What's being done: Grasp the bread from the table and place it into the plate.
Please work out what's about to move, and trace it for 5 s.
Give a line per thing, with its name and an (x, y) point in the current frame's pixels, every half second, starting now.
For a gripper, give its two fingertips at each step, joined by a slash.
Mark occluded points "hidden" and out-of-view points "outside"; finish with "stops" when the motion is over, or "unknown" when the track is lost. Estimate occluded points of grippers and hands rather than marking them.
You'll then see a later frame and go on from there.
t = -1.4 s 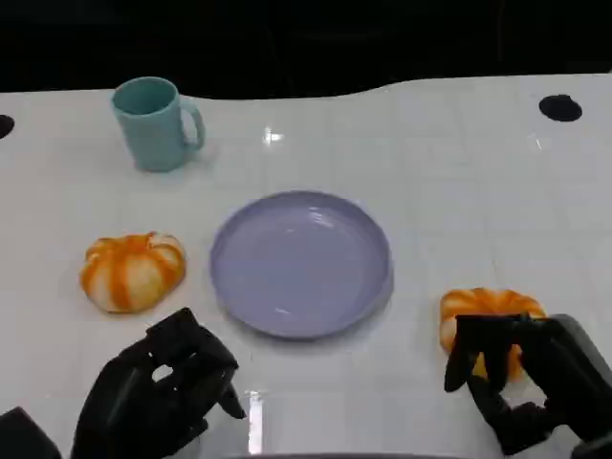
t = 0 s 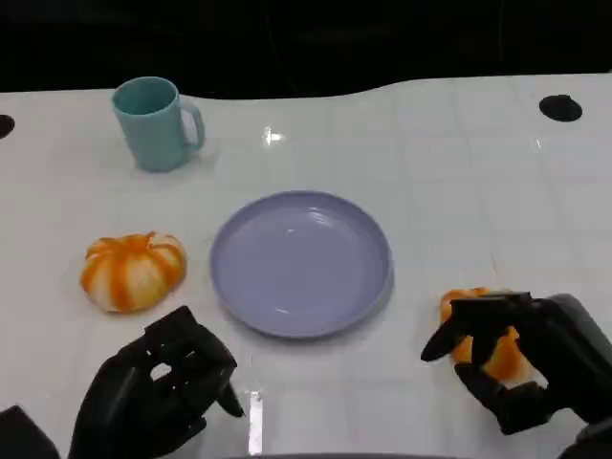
orange striped bread: (491, 332) (491, 332) (491, 332) (491, 332) (488, 325) (479, 309) (483, 280) (458, 248) (371, 224) (324, 233) (278, 277)
left gripper: (241, 415)/(231, 368) (240, 415)/(231, 367) (239, 414)/(230, 366) (239, 415)/(230, 365) (239, 414)/(230, 364) (237, 412)/(229, 361) (238, 411)/(229, 361) (239, 413)/(230, 363) (245, 418)/(238, 367) (251, 420)/(244, 370) (252, 420)/(246, 370)
right gripper: (457, 367)/(424, 359) (493, 389)/(435, 328) (524, 408)/(445, 303) (504, 401)/(439, 306) (488, 380)/(441, 292) (470, 350)/(439, 283) (465, 323)/(444, 276) (438, 293)/(424, 250) (357, 269)/(338, 224) (315, 275)/(284, 223) (293, 272)/(258, 202)

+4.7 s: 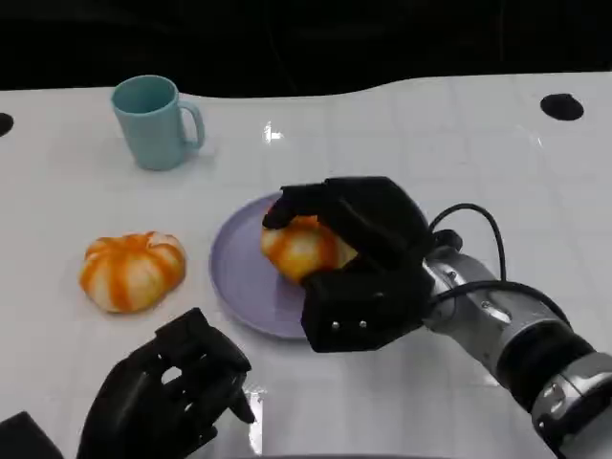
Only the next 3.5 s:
orange striped bread: (310, 240) (279, 280) stops
left gripper: (252, 421)/(246, 371) (253, 420)/(247, 370) (253, 419)/(247, 369) (251, 418)/(244, 368) (250, 418)/(243, 368) (248, 418)/(240, 368) (243, 418)/(236, 369) (240, 419)/(233, 370)
right gripper: (302, 280)/(265, 225) (295, 271)/(259, 198) (317, 287)/(277, 208) (361, 319)/(330, 267) (408, 342)/(389, 342) (448, 371)/(425, 380) (459, 382)/(437, 391) (462, 381)/(439, 389)

